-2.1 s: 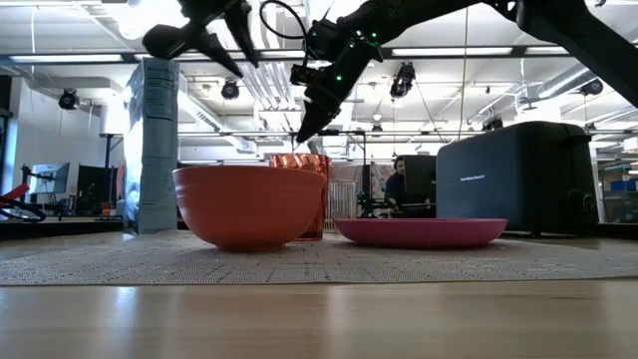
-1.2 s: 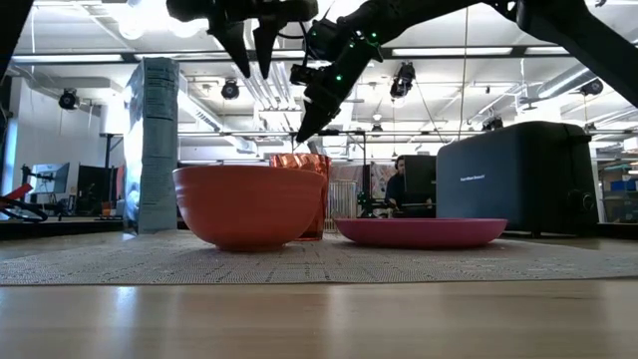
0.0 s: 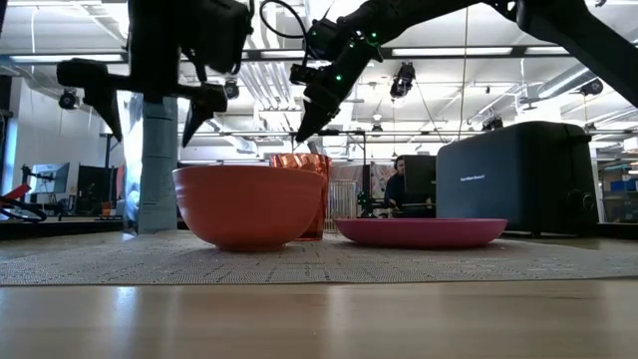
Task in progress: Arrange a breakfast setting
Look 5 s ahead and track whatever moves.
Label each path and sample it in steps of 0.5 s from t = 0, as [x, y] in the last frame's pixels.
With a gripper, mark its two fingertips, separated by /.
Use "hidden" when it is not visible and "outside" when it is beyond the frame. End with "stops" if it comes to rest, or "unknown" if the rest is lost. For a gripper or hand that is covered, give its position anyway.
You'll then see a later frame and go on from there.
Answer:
cinnamon squares cereal box: [152, 147] [152, 147] [152, 147] [148, 147] [127, 146] [106, 142] [109, 142] stops
robot's left gripper: [124, 140]/[182, 145] [126, 156]/[184, 159] [133, 163]/[183, 167] [144, 166]/[168, 168] [110, 163]/[135, 166] [66, 161]/[93, 168] [77, 159]/[102, 164] [78, 157]/[103, 163] [81, 157]/[105, 163] [68, 158]/[105, 169] [62, 162]/[111, 181]

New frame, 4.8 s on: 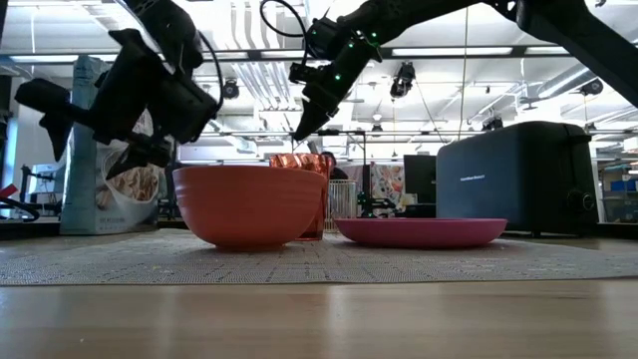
robot's left gripper: [60, 159]/[105, 176] [110, 164]/[158, 170] [179, 108]/[220, 102] [187, 43]/[219, 27] outside [146, 11]/outside outside outside [137, 29]/[146, 2] [114, 31]/outside outside
robot's right gripper: [296, 139]/[299, 139] [296, 139]/[299, 139] [296, 139]/[299, 139] [296, 139]/[299, 139] [291, 135]/[295, 136] [332, 137]/[342, 143] [355, 84]/[361, 88] [403, 82]/[411, 88] [420, 100]/[430, 108] [439, 131]/[444, 134] [443, 139]/[447, 141]

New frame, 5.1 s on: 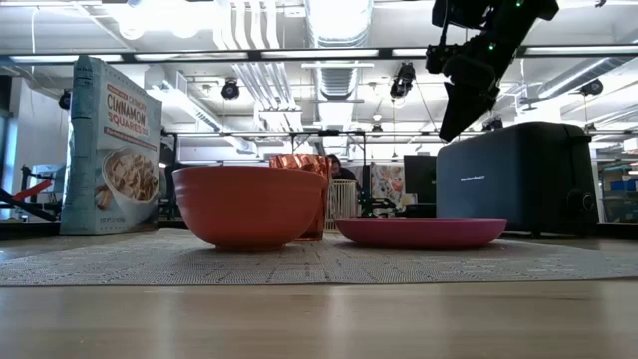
robot's right gripper: [443, 139]/[447, 141] [440, 136]/[447, 140] [467, 89]/[477, 88] [489, 116]/[502, 122] [486, 116]/[501, 122] [477, 110]/[493, 118] [465, 81]/[483, 89] [479, 114]/[497, 114] [474, 136]/[490, 132] [468, 146]/[482, 142] [469, 146]/[477, 143]

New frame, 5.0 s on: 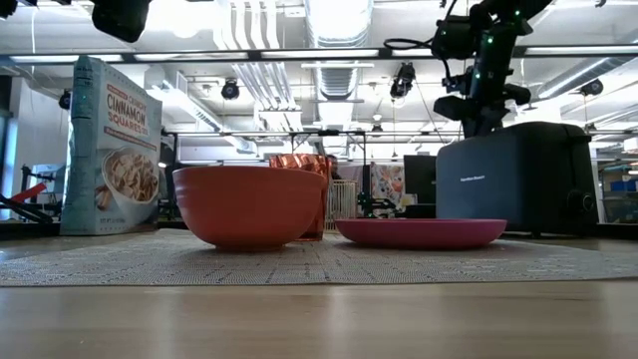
slice of toast: hidden hidden hidden hidden [455, 111] [425, 114] [427, 161] [430, 198] hidden hidden hidden
robot's right gripper: [469, 146]/[477, 143] [468, 147]/[475, 145] [472, 148]/[473, 148] [465, 123]/[466, 123] [431, 90]/[432, 90] [405, 105]/[405, 106] [406, 146]/[406, 146] [407, 187]/[407, 187] [388, 176]/[392, 182] [434, 134]/[442, 143] [559, 110]/[571, 119]

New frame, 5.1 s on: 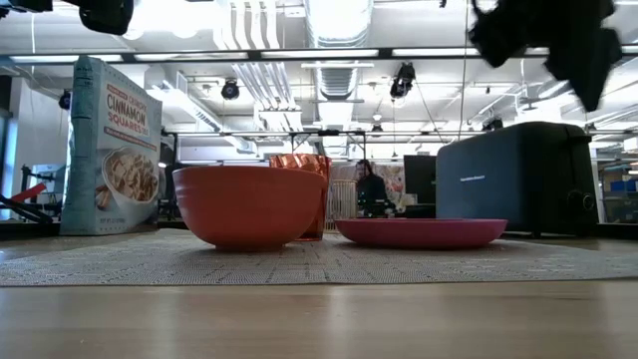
robot's right gripper: [587, 96]/[596, 108] outside outside outside outside outside outside outside outside outside outside

